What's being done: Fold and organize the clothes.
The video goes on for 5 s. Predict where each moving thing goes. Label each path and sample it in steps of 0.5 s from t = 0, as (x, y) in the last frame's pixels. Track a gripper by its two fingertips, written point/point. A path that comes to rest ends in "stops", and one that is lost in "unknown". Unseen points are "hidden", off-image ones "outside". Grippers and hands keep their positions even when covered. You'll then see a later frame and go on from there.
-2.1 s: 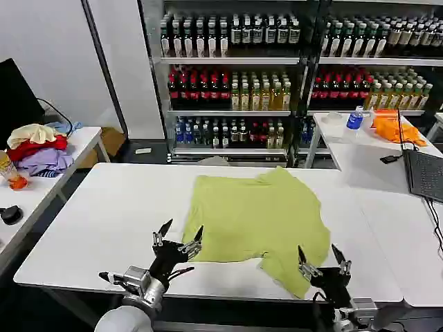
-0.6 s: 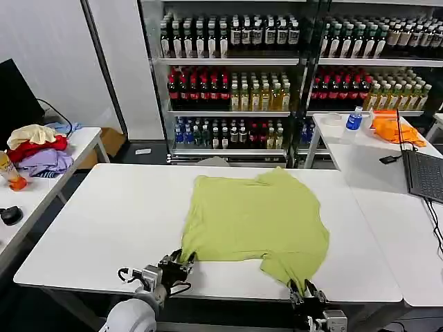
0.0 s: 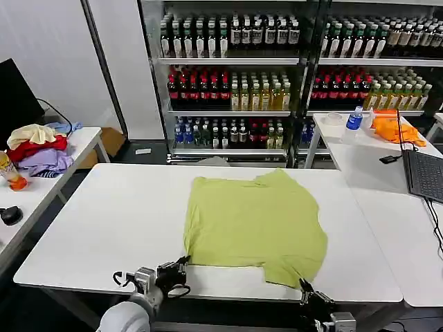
lime green T-shirt: (258, 225) (252, 231) (251, 227) (249, 223) (248, 219) (248, 219) (249, 220) (250, 221) (250, 222) (250, 228) (250, 238)
robot's left gripper: (189, 259)/(189, 259) (176, 254)/(176, 254) (170, 243)/(170, 243) (182, 232)/(182, 232) (186, 223)/(190, 224) (175, 221)/(196, 225) (168, 229)/(189, 233) (180, 232)/(180, 232) (181, 235)/(181, 235) (179, 240)/(179, 240) (177, 256)/(177, 256)
robot's right gripper: (303, 277)/(303, 277) (313, 269)/(313, 269) (311, 246)/(311, 246) (309, 220)/(309, 220) (301, 221)/(301, 221) (289, 226)/(313, 219) (306, 245)/(331, 241) (315, 258)/(315, 258) (315, 260)/(315, 260) (322, 260)/(322, 260) (325, 272)/(325, 272)

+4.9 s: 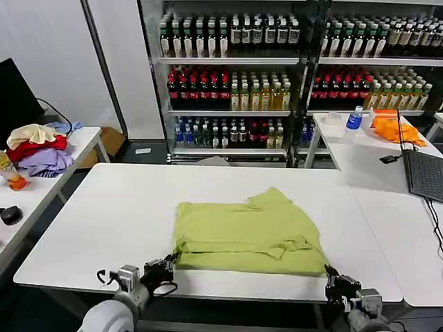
lime green T-shirt: (251, 236) (246, 246) (244, 248) (244, 248) (244, 248) (244, 249) (244, 249) (244, 249) (243, 248) (244, 252) (245, 258)
robot's left gripper: (178, 252)/(178, 252) (160, 264)/(184, 269) (143, 246)/(167, 250) (154, 216)/(176, 219) (171, 208)/(191, 210) (170, 211)/(190, 213) (178, 217)/(179, 217) (179, 212)/(180, 212) (179, 209)/(180, 209) (177, 216)/(178, 216) (172, 231)/(173, 231)
robot's right gripper: (326, 268)/(326, 268) (313, 279)/(339, 274) (309, 248)/(335, 243) (289, 212)/(311, 209) (275, 201)/(294, 198) (263, 197)/(280, 195) (269, 199)/(269, 199) (270, 196)/(270, 196) (278, 189)/(278, 189) (293, 204)/(293, 204) (307, 225)/(307, 225)

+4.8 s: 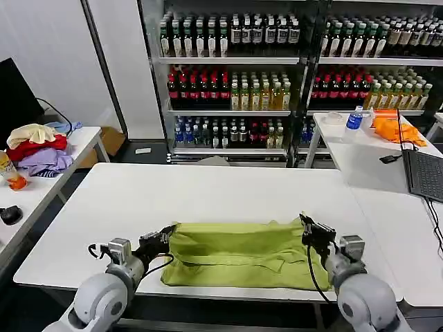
lime green T-shirt: (244, 255) (246, 264) (248, 266) (248, 266) (248, 266) (246, 265) (231, 262) (194, 250) (199, 248) (217, 250) (219, 254)
robot's left gripper: (174, 224)/(175, 224) (173, 242)/(174, 242) (178, 250)/(182, 251) (166, 250)/(188, 253) (177, 255)/(181, 255) (180, 260)/(180, 260) (163, 252)/(164, 252) (121, 228)/(122, 228) (146, 213)/(147, 212) (204, 222)/(205, 222) (228, 239)/(245, 233)
robot's right gripper: (302, 216)/(302, 216) (314, 238)/(314, 238) (315, 251)/(315, 251) (302, 256)/(328, 254) (301, 258)/(327, 256) (304, 258)/(331, 256) (304, 259)/(331, 257) (305, 255)/(332, 253) (303, 256)/(328, 254) (302, 259)/(328, 257) (303, 261)/(329, 259)

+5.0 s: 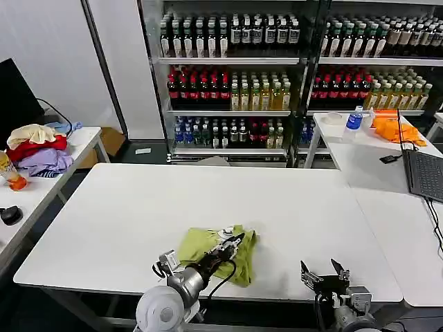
lime green T-shirt: (219, 254) (222, 254) (224, 254) (227, 254) (229, 254) (182, 241) (123, 224) (113, 227) (144, 232) (173, 237) (186, 240)
robot's left gripper: (228, 239)/(245, 233) (219, 236)/(237, 231) (184, 236)/(203, 232) (193, 241)/(204, 239) (198, 240)/(201, 239) (195, 234)/(196, 233) (115, 204)/(116, 204) (110, 207)/(111, 207) (162, 219)/(162, 219) (203, 231)/(226, 238) (215, 227)/(239, 234)
robot's right gripper: (303, 261)/(329, 259) (301, 261)/(326, 259) (299, 261)/(324, 259) (302, 261)/(328, 259) (302, 262)/(328, 260) (305, 261)/(331, 259) (304, 254)/(331, 253) (307, 254)/(334, 253) (311, 255)/(337, 255) (310, 253)/(337, 252) (291, 244)/(316, 243)

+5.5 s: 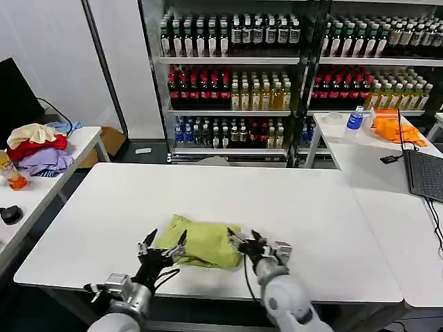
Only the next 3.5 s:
lime green T-shirt: (199, 242) (211, 238) (223, 233) (244, 224) (255, 220) stops
robot's left gripper: (165, 228)/(189, 229) (147, 232)/(172, 231) (144, 234)/(170, 233) (148, 236)/(173, 235) (150, 237)/(175, 236) (155, 235)/(181, 234) (160, 230)/(186, 230) (161, 229)/(187, 230)
robot's right gripper: (236, 229)/(257, 230) (221, 227)/(221, 227) (234, 221)/(234, 221) (269, 208)/(269, 208) (271, 198)/(291, 192) (294, 206)/(317, 202) (307, 225)/(334, 221) (315, 230)/(344, 226)

